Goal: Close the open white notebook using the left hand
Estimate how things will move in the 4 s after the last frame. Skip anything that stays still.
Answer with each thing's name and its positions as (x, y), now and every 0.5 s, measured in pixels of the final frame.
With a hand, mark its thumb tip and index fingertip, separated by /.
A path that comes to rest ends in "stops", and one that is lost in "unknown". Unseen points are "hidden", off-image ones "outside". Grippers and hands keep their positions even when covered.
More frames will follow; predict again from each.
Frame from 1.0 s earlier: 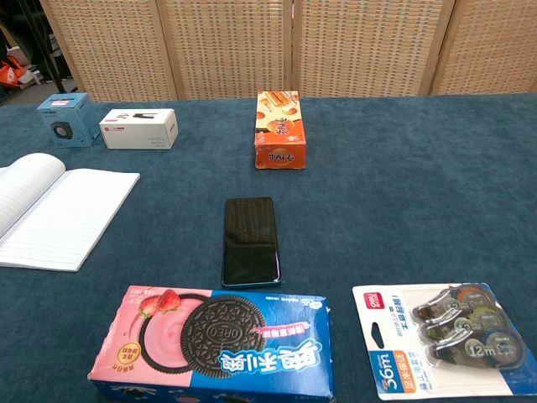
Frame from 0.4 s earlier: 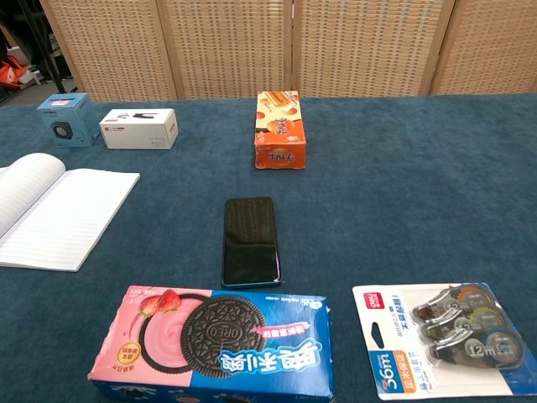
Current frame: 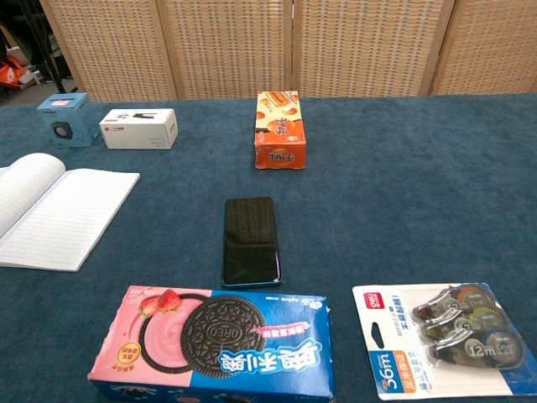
white notebook with yellow cover: (30, 210) (30, 210) (30, 210) (30, 209) (30, 206) (32, 200) (43, 189) (70, 196) (77, 207)
left five-fingered robot hand: outside outside outside outside outside outside (23, 149)/(13, 132) (46, 143)/(34, 123) (35, 110)/(2, 95)

